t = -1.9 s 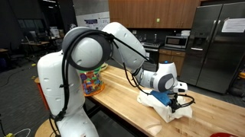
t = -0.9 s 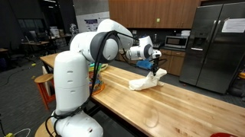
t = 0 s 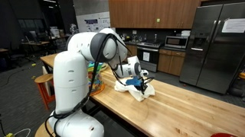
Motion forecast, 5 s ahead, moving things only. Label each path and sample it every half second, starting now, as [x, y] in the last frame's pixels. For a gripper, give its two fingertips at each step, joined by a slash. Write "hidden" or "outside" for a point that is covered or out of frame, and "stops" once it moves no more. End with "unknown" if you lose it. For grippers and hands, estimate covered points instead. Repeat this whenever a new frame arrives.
white cloth: [136, 89] [153, 100] [164, 101] [162, 89] [150, 81] [135, 79] [130, 84] [144, 95] [159, 98] [158, 90] [149, 79]
gripper: [143, 94]/[142, 93] [158, 111]/[157, 111] [171, 111]/[170, 111] [172, 86]/[171, 86] [158, 75]/[157, 74] [140, 72]/[139, 72] [136, 85]/[136, 85] [148, 105]/[147, 105] [169, 110]/[169, 110] [172, 85]/[171, 85] [155, 72]/[155, 72]

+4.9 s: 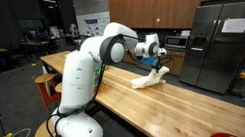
white cloth: [150, 79] [137, 80] [142, 91] [159, 100] [164, 95] [155, 82] [144, 78] [142, 88] [160, 98] [166, 95] [156, 88]
gripper: [157, 73]/[157, 73] [144, 75]/[143, 75] [147, 98]/[146, 97] [164, 114]/[164, 113] [172, 100]/[172, 99] [162, 76]/[162, 76] [148, 73]/[148, 73] [147, 92]/[147, 92] [168, 109]/[168, 109] [178, 100]/[177, 99] [158, 88]/[157, 88]

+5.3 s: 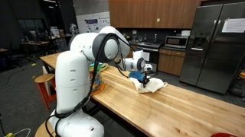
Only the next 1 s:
white cloth: [149, 85] [140, 87] [152, 99]
gripper: [145, 87]/[144, 87] [132, 94]/[131, 94] [154, 107]/[154, 107]

